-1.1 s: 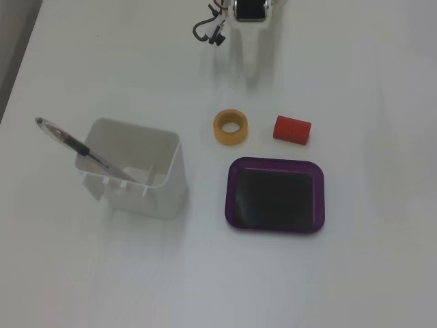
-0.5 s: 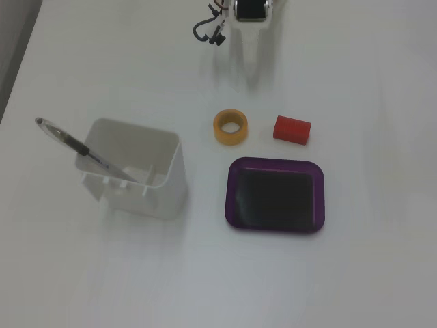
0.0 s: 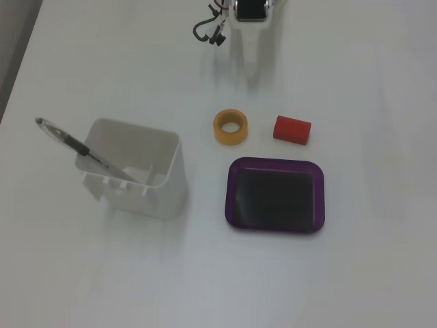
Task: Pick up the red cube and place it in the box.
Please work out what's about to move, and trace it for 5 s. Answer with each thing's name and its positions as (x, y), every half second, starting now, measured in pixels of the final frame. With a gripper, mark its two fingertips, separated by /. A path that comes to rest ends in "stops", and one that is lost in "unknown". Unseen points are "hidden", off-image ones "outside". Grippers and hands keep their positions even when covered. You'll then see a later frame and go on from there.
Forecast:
red block: (292, 131) (292, 131) (292, 131) (292, 131) (292, 128) (292, 124) (295, 159) (297, 191) (296, 196) stops
gripper: (251, 72)/(251, 73) (250, 61)/(252, 64) (300, 92)/(303, 107) (299, 114)/(299, 130) (296, 123)/(296, 137) (288, 124)/(289, 129) (303, 161)/(305, 166) (300, 194)/(301, 199) (298, 187)/(302, 198) (290, 152)/(294, 166) (268, 69)/(270, 82)

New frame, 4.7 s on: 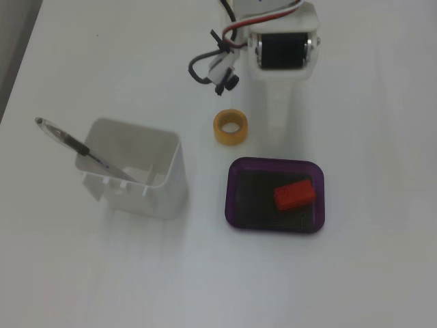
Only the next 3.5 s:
gripper: (277, 124)/(279, 137) (267, 49)/(268, 61) (262, 62)/(262, 71) (260, 71)/(261, 76) (260, 81)/(260, 86) (259, 78)/(260, 78) stops

